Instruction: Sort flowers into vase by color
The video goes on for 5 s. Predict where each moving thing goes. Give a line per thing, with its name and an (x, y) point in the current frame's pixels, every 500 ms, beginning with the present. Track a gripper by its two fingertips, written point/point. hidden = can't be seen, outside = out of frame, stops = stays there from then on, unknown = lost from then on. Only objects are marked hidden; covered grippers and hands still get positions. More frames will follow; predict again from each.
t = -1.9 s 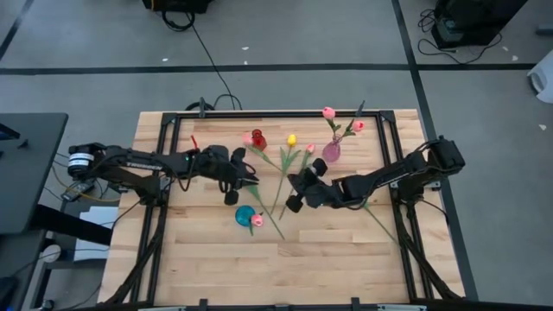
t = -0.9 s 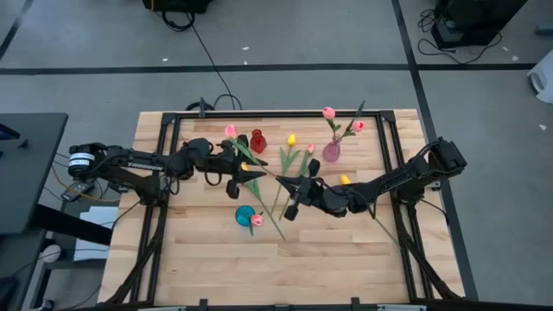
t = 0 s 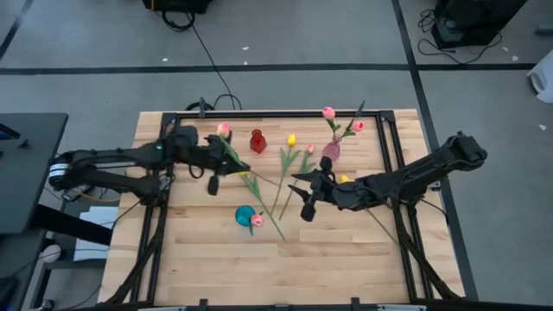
pink tulip: (244, 160) (223, 169) (223, 178) (232, 187) (239, 195) stops
yellow tulip: (366, 207) (366, 207) (366, 207) (366, 207) (366, 207) (366, 207) (366, 207) (366, 208) (366, 208) (366, 208) (349, 204)
blue glass vase: (245, 216) (245, 216) (245, 216) (245, 217) (244, 220) (243, 225) (243, 230) stops
robot's left gripper: (249, 169)/(249, 170) (226, 181)/(226, 182) (228, 192)/(227, 193) (235, 199)/(235, 200) (241, 213)/(240, 214) (238, 208)/(235, 217) (234, 195)/(233, 205) (241, 182)/(241, 192) (237, 174)/(237, 183) (231, 174)/(231, 183) (233, 176)/(233, 184)
robot's right gripper: (288, 185)/(292, 176) (293, 187)/(298, 178) (299, 181)/(304, 172) (298, 182)/(303, 174) (298, 182)/(303, 174) (298, 184)/(302, 175) (301, 190)/(305, 182) (339, 202)/(345, 197) (367, 219)/(374, 214) (370, 216)/(373, 213) (353, 211)/(354, 210)

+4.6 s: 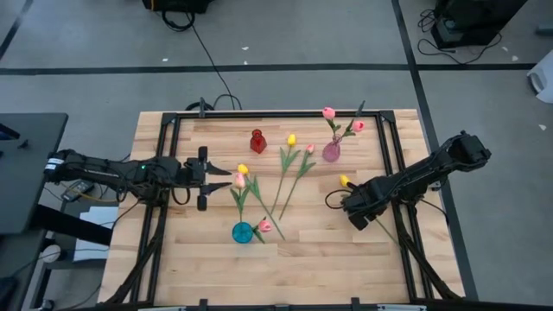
yellow tulip: (366, 208) (338, 198) (288, 169) (269, 143) (255, 142) (252, 137) (247, 116) (247, 103) stops
robot's left gripper: (231, 174)/(231, 183) (234, 176)/(234, 185) (243, 176)/(243, 184) (252, 162)/(252, 168) (257, 158)/(257, 163) (258, 155)/(258, 155) (247, 127)/(247, 127) (251, 115)/(251, 115) (252, 123)/(253, 125) (242, 125)/(245, 133) (229, 130)/(232, 138)
robot's right gripper: (370, 215)/(372, 213) (346, 209)/(346, 209) (287, 179)/(287, 179) (265, 156)/(265, 156) (254, 154)/(254, 154) (255, 156)/(255, 154) (271, 165)/(273, 159) (272, 171)/(274, 165) (275, 175)/(276, 169) (278, 186)/(280, 180) (270, 215)/(271, 210)

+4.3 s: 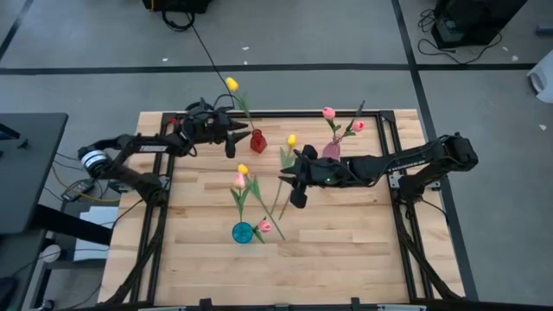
yellow tulip: (243, 104) (247, 103) (251, 103) stops
yellow tulip: (259, 199) (259, 199) (259, 199) (259, 199) (253, 207) (265, 198) (278, 189) (282, 190) (279, 186) (269, 175) (259, 164)
robot's left gripper: (248, 126)/(250, 133) (234, 130)/(237, 138) (229, 135)/(232, 143) (230, 136)/(233, 144) (230, 137)/(233, 144) (230, 137)/(233, 145) (234, 148)/(234, 155) (234, 149)/(234, 156) (234, 150)/(234, 157) (235, 154)/(234, 162) (248, 160)/(247, 169)
robot's right gripper: (279, 177)/(281, 171) (271, 206)/(273, 201) (271, 219)/(273, 214) (272, 222)/(274, 217) (276, 227)/(277, 224) (288, 213)/(288, 213) (302, 184)/(302, 183) (288, 193)/(291, 189) (283, 194)/(286, 190) (284, 183)/(284, 183) (267, 170)/(267, 169)

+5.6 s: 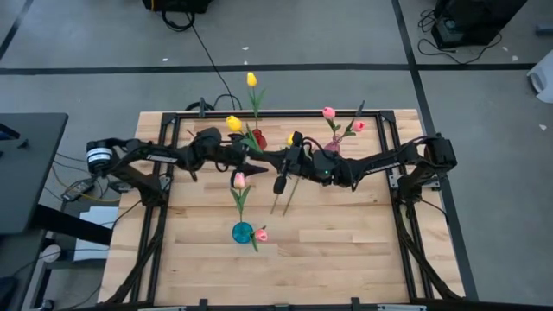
yellow tulip: (257, 148) (256, 149) (256, 149) (257, 149) (263, 175) (265, 197) (268, 219) (268, 219) (269, 218) (315, 213) (304, 185)
robot's left gripper: (270, 160)/(268, 169) (271, 158)/(268, 168) (271, 157)/(270, 160) (269, 158)/(269, 159) (266, 152)/(266, 152) (262, 156)/(262, 156) (261, 154)/(261, 155) (261, 155)/(261, 156) stops
robot's right gripper: (261, 153)/(262, 152) (261, 156)/(261, 155) (261, 155)/(261, 154) (260, 160)/(261, 155) (267, 167)/(269, 160) (281, 179)/(284, 173) (279, 213)/(280, 206) (268, 227)/(268, 213) (275, 216)/(274, 213) (285, 192)/(286, 190) (295, 182)/(296, 180)

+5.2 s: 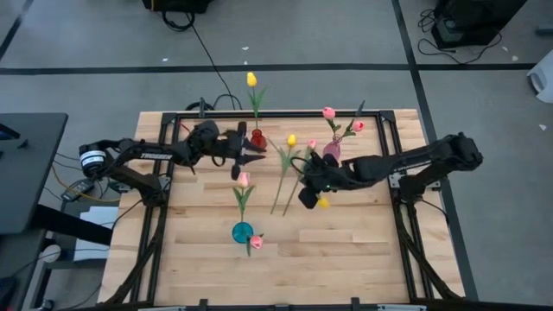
pink tulip: (243, 198) (243, 198) (247, 206) (262, 211) stops
yellow tulip: (299, 174) (296, 168) (286, 174) (283, 169) (281, 168) (279, 169) (277, 168) (278, 164) (274, 147) (258, 116) (259, 114)
robot's left gripper: (266, 151)/(265, 157) (267, 146)/(267, 152) (270, 156)/(269, 161) (274, 156)/(273, 160) (275, 159)/(274, 163) (276, 161)/(275, 164) (275, 163)/(275, 164) (275, 166)/(275, 166) (273, 143)/(273, 143) (260, 121)/(260, 121) (258, 116)/(258, 117)
robot's right gripper: (300, 181)/(301, 180) (297, 174)/(298, 173) (282, 177)/(283, 176) (279, 178)/(279, 177) (278, 173)/(279, 172) (275, 173)/(275, 172) (273, 172)/(275, 171) (280, 161)/(283, 156) (298, 175)/(300, 167) (303, 190)/(307, 181) (305, 189)/(308, 181)

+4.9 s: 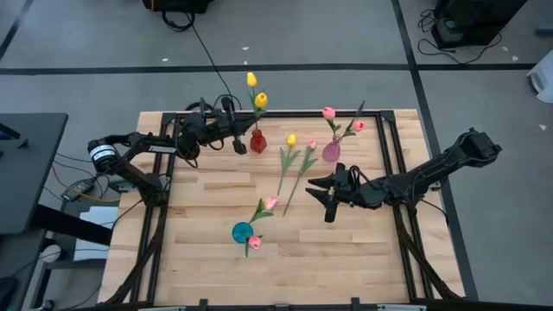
yellow tulip: (258, 114) (261, 113) (263, 114) (267, 116) stops
pink tulip: (301, 173) (301, 173) (301, 173) (301, 173) (301, 173) (301, 173) (299, 172) (296, 173) (298, 177) (278, 174) (260, 168)
robot's left gripper: (259, 117)/(259, 118) (259, 117)/(259, 117) (259, 120)/(260, 122) (258, 129)/(259, 133) (258, 151)/(259, 155) (262, 155)/(263, 159) (265, 153)/(265, 158) (258, 156)/(259, 160) (259, 160)/(259, 164) (265, 168)/(265, 173) (264, 169)/(262, 176)
robot's right gripper: (305, 189)/(308, 181) (305, 189)/(307, 181) (305, 189)/(307, 182) (305, 189)/(307, 182) (301, 191)/(304, 185) (292, 198)/(298, 193) (295, 179)/(301, 177) (298, 180)/(299, 179) (305, 183)/(305, 183) (299, 188)/(299, 188) (270, 175)/(270, 175)

